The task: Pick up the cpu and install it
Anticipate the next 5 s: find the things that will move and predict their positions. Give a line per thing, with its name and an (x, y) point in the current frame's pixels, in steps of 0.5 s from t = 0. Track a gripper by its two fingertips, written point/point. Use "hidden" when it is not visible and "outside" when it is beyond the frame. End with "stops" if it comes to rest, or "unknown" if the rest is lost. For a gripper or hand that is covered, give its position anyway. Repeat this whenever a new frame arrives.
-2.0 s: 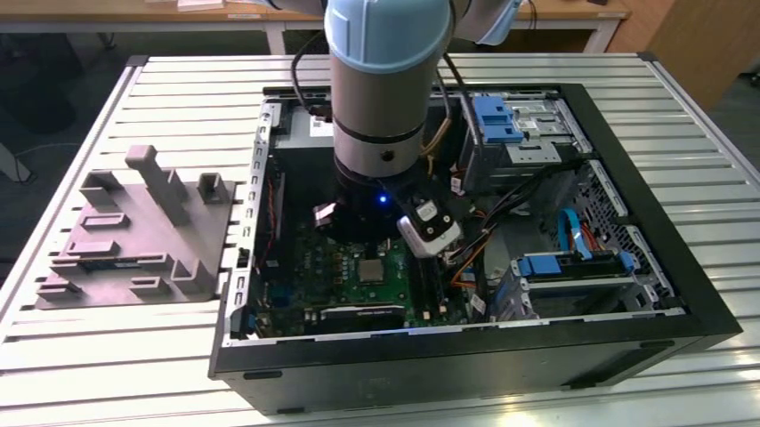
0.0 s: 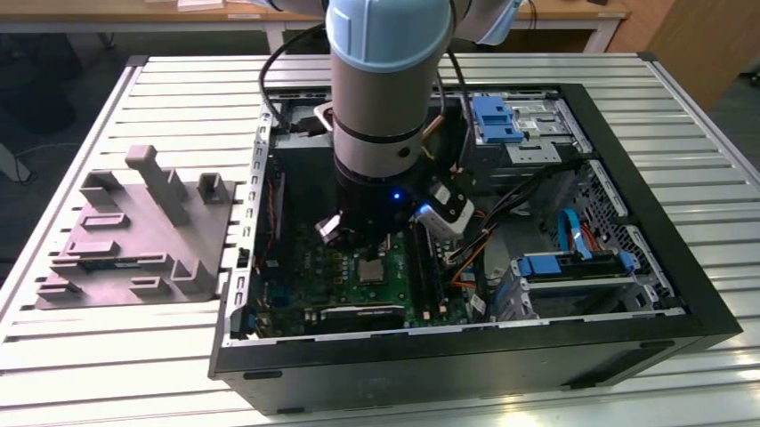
gripper: (373, 257)/(373, 257) (373, 258)/(373, 258) (373, 258)/(373, 258) (373, 258)/(373, 259) (373, 258)/(373, 259) (373, 258)/(373, 259) (374, 258)/(374, 259) (382, 258)/(382, 258) (389, 257)/(389, 258) stops

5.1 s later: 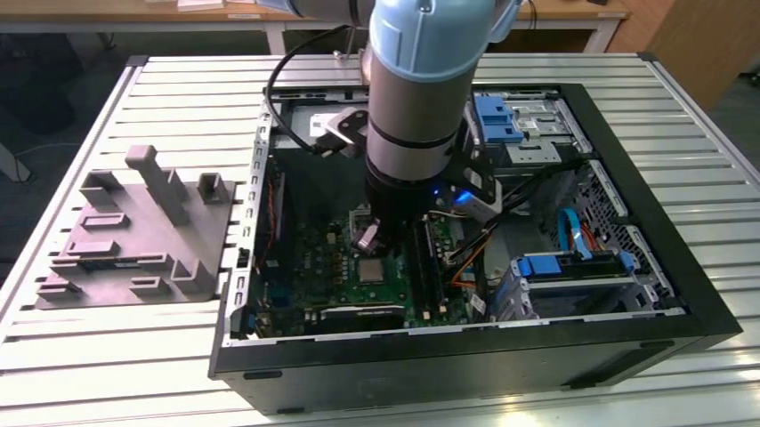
gripper: (395, 255)/(394, 255) (398, 255)/(397, 255) (398, 255)/(398, 255) (399, 255)/(398, 255) (399, 254)/(398, 255) (400, 255)/(399, 255) (401, 251)/(401, 252) (401, 245)/(401, 246) stops

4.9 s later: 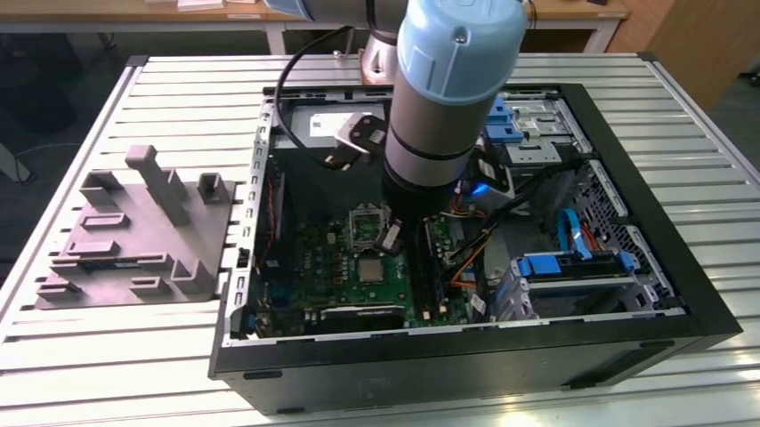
gripper: (405, 243)/(405, 243) (406, 242)/(406, 242) (408, 241)/(408, 241) (408, 241)/(408, 241) (408, 241)/(408, 241) (408, 240)/(408, 240) (409, 232)/(409, 233) (410, 228)/(410, 228) (409, 220)/(409, 221) stops

